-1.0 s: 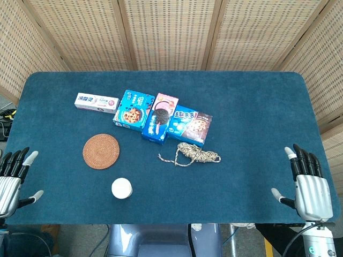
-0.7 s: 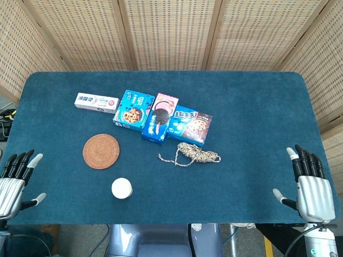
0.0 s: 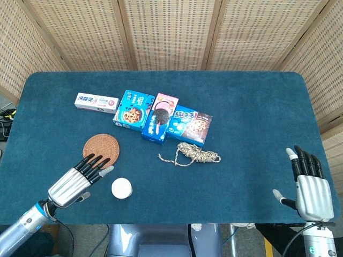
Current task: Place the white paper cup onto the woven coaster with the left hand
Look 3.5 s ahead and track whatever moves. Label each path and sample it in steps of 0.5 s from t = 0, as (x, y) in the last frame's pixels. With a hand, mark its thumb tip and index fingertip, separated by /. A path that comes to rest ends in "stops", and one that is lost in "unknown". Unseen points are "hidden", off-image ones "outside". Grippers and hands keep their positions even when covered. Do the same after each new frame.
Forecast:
white paper cup: (122, 188) (122, 188) (124, 187) (120, 179) (93, 154) (95, 146) stops
left robot hand: (89, 194)/(113, 167) (107, 197)/(131, 176) (118, 196)/(138, 179) (118, 188)/(134, 171) (93, 161)/(103, 140) (95, 154)/(104, 132) (94, 156)/(108, 127) (79, 156)/(90, 121)

